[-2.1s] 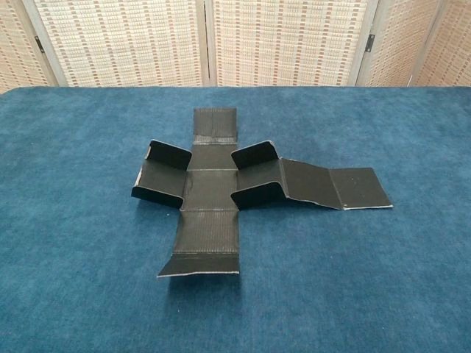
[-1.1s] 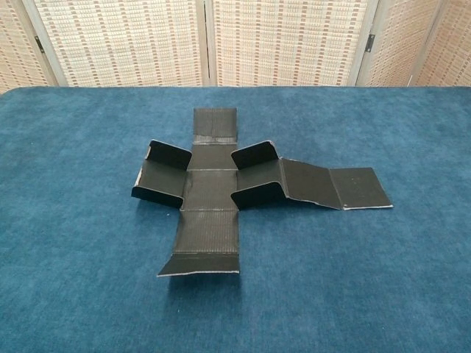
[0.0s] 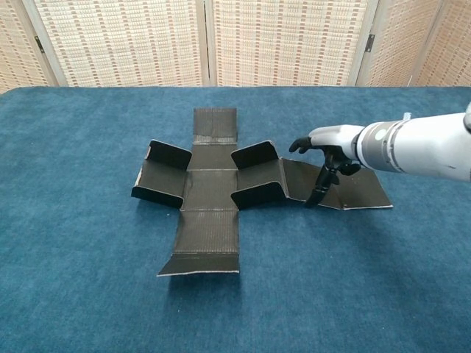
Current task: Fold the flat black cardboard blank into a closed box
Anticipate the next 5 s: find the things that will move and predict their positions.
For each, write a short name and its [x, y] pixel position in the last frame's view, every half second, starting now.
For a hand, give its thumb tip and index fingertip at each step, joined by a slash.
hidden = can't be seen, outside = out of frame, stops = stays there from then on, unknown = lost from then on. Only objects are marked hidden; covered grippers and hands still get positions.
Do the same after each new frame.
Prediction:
black cardboard box: [230, 190] [230, 190] [222, 192] [222, 194] [223, 195] [224, 194] [220, 197] [217, 193] [216, 196] [208, 195] [178, 165]
left robot hand: outside outside outside [81, 187]/[105, 119] [117, 201]/[143, 134] [160, 208]/[180, 135] [168, 211]/[183, 144] [175, 220]/[190, 161] [183, 225]/[191, 175] [179, 218]/[185, 174] [150, 182]/[161, 147]
right robot hand: [307, 205]/[289, 151] [306, 207]/[292, 155] [295, 202]/[283, 157] [291, 199]/[277, 151] [293, 201]/[277, 152] [287, 194]/[265, 145] [271, 175]/[228, 131] [259, 166]/[199, 133] [245, 162]/[179, 134] [246, 162]/[175, 117] [295, 126]/[233, 59]

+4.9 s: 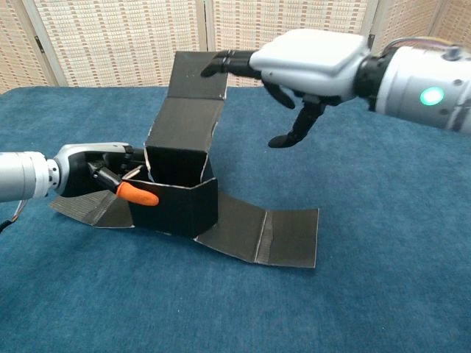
black cardboard box: [185, 181] [149, 101] [131, 51] [151, 79] [157, 104] [163, 129] [166, 150] [169, 176] [170, 185] [172, 190] [173, 192]
left robot hand: [158, 201]/[167, 160] [120, 105]/[135, 96] [99, 32]/[127, 46] [118, 76]/[140, 82] [131, 110]/[146, 102] [143, 146]/[157, 121] [145, 177]/[161, 138] [153, 213]/[169, 162] [155, 222]/[173, 169] [159, 225]/[176, 170] [161, 227]/[179, 169]
right robot hand: [269, 144]/[202, 74] [396, 53]/[361, 0] [344, 65]/[316, 0] [240, 39]/[213, 0] [224, 80]/[184, 0] [215, 114]/[153, 0] [210, 154]/[142, 68] [206, 193]/[152, 146] [209, 205]/[161, 169] [208, 210]/[161, 181] [206, 214]/[156, 186]

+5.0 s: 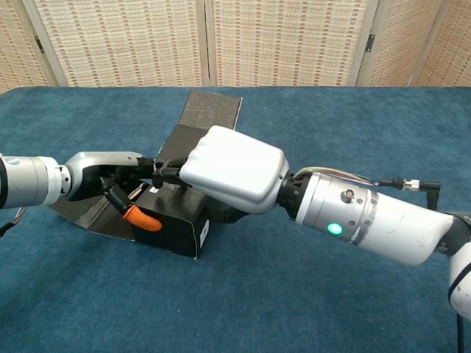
black cardboard box: [173, 192] [186, 196] [187, 195] [188, 196] [189, 197] [189, 198] [190, 198] [189, 199] [190, 199] [191, 195] [192, 194]
left robot hand: [161, 227]/[179, 169] [162, 227]/[184, 166] [163, 229]/[184, 167] [166, 229]/[185, 169] [166, 230]/[185, 170] [167, 231]/[186, 172] [169, 231]/[187, 172] [170, 231]/[187, 174] [171, 229]/[186, 174] [169, 224]/[184, 164] [163, 207]/[179, 143]
right robot hand: [206, 214]/[156, 186] [210, 223]/[159, 196] [217, 220]/[169, 193] [219, 221]/[173, 197] [220, 225]/[190, 207] [225, 231]/[198, 211] [227, 231]/[200, 212] [228, 231]/[202, 211] [236, 225]/[194, 197] [259, 210]/[173, 155] [281, 206]/[222, 126]

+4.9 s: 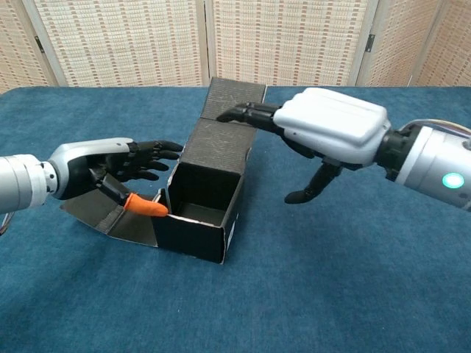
black cardboard box: [192, 193] [192, 195] [192, 194] [189, 186] [186, 181] [184, 155] [184, 116] [198, 96] [201, 110] [194, 133] [194, 156]
left robot hand: [167, 212]/[183, 149] [145, 188]/[162, 123] [130, 174]/[149, 109] [123, 173]/[146, 108] [118, 174]/[141, 111] [93, 154]/[119, 107] [85, 176]/[108, 147] [117, 226]/[153, 168] [102, 155]/[122, 96] [122, 135]/[146, 76] [146, 167]/[174, 124]
right robot hand: [286, 199]/[217, 119] [262, 232]/[241, 153] [232, 245]/[240, 172] [223, 234]/[237, 165] [211, 226]/[227, 159] [195, 197]/[215, 141] [187, 152]/[213, 106] [202, 128]/[231, 91] [210, 148]/[235, 103] [205, 176]/[227, 121] [203, 202]/[221, 141]

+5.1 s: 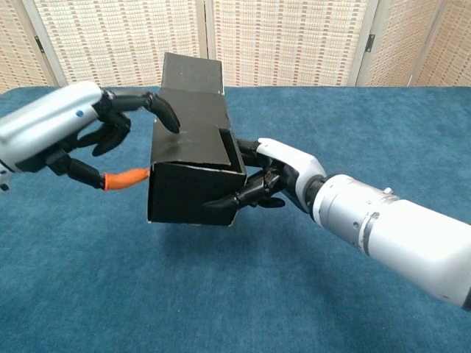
black cardboard box: [194, 160] [197, 183] [195, 192] [192, 202] [190, 206] [191, 192] [191, 181] [188, 185] [188, 187] [188, 188] [195, 185]
left robot hand: [149, 172]/[177, 132] [157, 208]/[183, 179] [154, 227]/[177, 195] [151, 238]/[174, 211] [147, 250]/[174, 226] [146, 236]/[170, 205] [133, 204]/[169, 153] [117, 200]/[152, 127] [119, 223]/[147, 153] [152, 224]/[169, 163] [172, 221]/[182, 164]
right robot hand: [203, 205]/[220, 143] [208, 226]/[221, 161] [208, 236]/[219, 171] [208, 248]/[215, 178] [208, 254]/[214, 181] [205, 243]/[215, 169] [200, 225]/[218, 154] [205, 242]/[219, 166] [245, 233]/[252, 152] [284, 137]/[290, 45] [299, 136]/[307, 57]

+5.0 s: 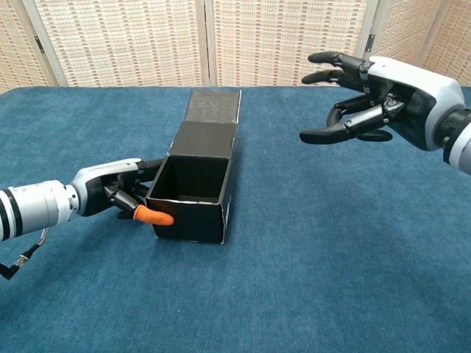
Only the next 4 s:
black cardboard box: [195, 185] [192, 172] [188, 173] [170, 201] [167, 204] [168, 207] [176, 207] [176, 203] [173, 204]
left robot hand: [173, 221]/[183, 164] [165, 213]/[177, 153] [157, 216]/[173, 147] [142, 221]/[165, 158] [133, 230]/[159, 160] [108, 233]/[135, 159] [76, 217]/[101, 144] [70, 210]/[95, 137] [63, 207]/[90, 131]
right robot hand: [300, 136]/[308, 58] [284, 142]/[296, 91] [213, 120]/[223, 79] [148, 125]/[170, 72] [165, 169]/[164, 95] [171, 196]/[158, 110] [185, 218]/[162, 139] [192, 222]/[163, 161] [185, 208]/[152, 133]

